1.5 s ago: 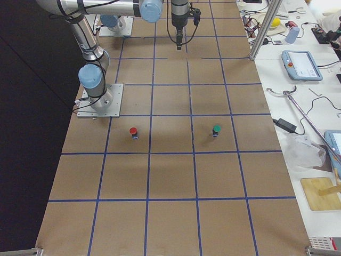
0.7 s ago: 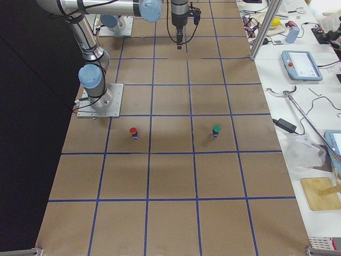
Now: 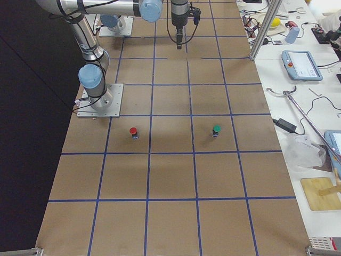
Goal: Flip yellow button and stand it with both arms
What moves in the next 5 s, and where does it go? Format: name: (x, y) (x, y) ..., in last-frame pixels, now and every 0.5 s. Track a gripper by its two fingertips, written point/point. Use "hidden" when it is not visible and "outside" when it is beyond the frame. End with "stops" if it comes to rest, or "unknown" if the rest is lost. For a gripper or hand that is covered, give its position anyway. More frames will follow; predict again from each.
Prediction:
robot's left gripper: outside outside outside outside/(173, 2) (176, 2)/(172, 7) (177, 5)/(173, 10) (177, 7)/(173, 12) (177, 9)/(174, 13) (176, 11)/(175, 13) (179, 9)/(178, 11) (183, 5)/(183, 6)
robot's right gripper: (180, 38)/(179, 49) (180, 38)/(179, 49) (180, 38)/(179, 49) (179, 38)/(179, 49) (179, 38)/(179, 49) (180, 38)/(179, 49) (180, 39)/(179, 50) (181, 40)/(181, 51) (186, 40)/(186, 51) (193, 41)/(193, 52) (195, 39)/(195, 51)

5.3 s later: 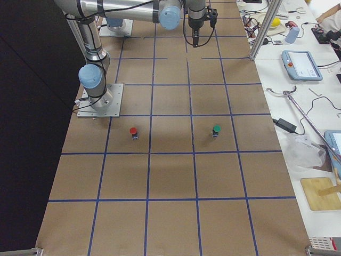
yellow push button: hidden hidden hidden hidden hidden hidden hidden hidden hidden (194, 30) (189, 58)
robot's left gripper: (185, 9)/(186, 9) (187, 9)/(190, 7) (185, 7)/(190, 3) (187, 2)/outside (187, 2)/outside (185, 2)/outside outside (181, 1)/outside (181, 3)/outside (185, 6)/(196, 1) (184, 6)/(192, 6)
robot's right gripper: (196, 34)/(195, 47) (196, 17)/(190, 32) (200, 5)/(188, 17) (202, 3)/(188, 12) (198, 2)/(185, 10) (196, 1)/(187, 7) (195, 2)/(189, 6) (195, 2)/(190, 5) (195, 8)/(191, 12) (196, 30)/(191, 33) (189, 60)/(185, 62)

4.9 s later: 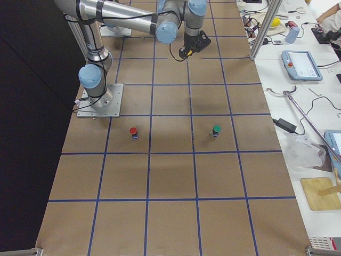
yellow push button: (189, 53) (187, 79) (185, 103) (184, 126) (184, 129) (183, 129) (182, 130) (179, 129) (176, 127) (175, 128) (174, 130)
robot's left gripper: (185, 7)/(194, 5) (180, 3)/(184, 8) outside/(177, 1) outside outside outside outside/(170, 0) outside/(169, 4) stops
robot's right gripper: (190, 54)/(186, 57) (187, 84)/(183, 88) (184, 113)/(181, 117) (183, 128)/(181, 133) (178, 131)/(175, 135) (185, 131)/(182, 135) (187, 132)/(182, 134) (181, 133)/(175, 133) (177, 131)/(171, 130) (175, 134)/(169, 133) (176, 137)/(170, 136)

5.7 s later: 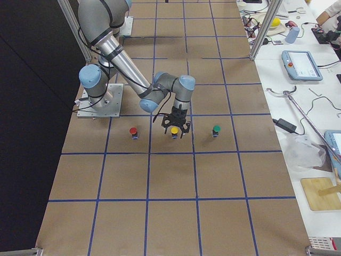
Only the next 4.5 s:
robot's right gripper: (181, 136)/(166, 132) (187, 121)/(170, 117) (195, 92)/(177, 89) (197, 63)/(181, 66) (195, 39)/(187, 47) (188, 35)/(187, 45) stops

